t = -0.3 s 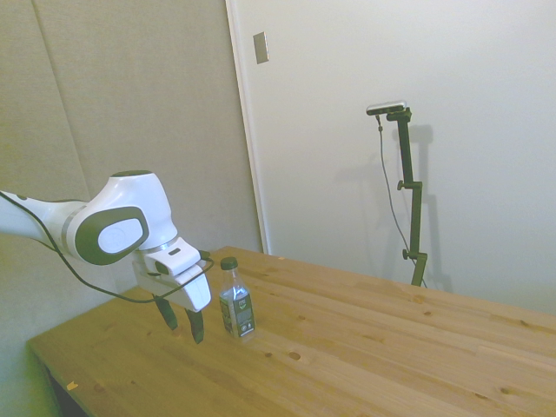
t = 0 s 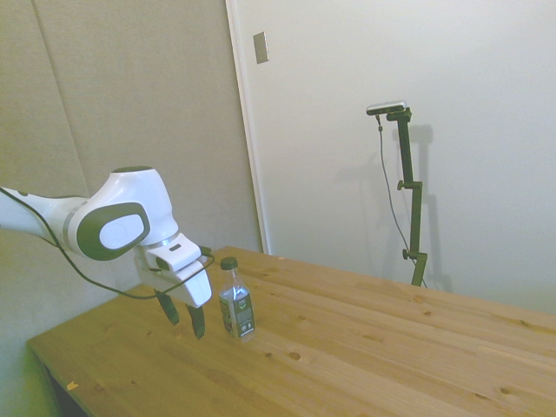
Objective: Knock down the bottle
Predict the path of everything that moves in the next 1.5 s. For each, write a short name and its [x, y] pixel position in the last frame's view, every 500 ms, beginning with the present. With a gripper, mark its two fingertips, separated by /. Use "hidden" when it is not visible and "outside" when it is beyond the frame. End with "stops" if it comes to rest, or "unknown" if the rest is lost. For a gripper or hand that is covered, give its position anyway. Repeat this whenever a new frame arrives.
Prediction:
robot gripper: [176, 324]/[200, 337] [187, 297]/[203, 309] [199, 289]/[208, 296] [218, 284]/[222, 288]

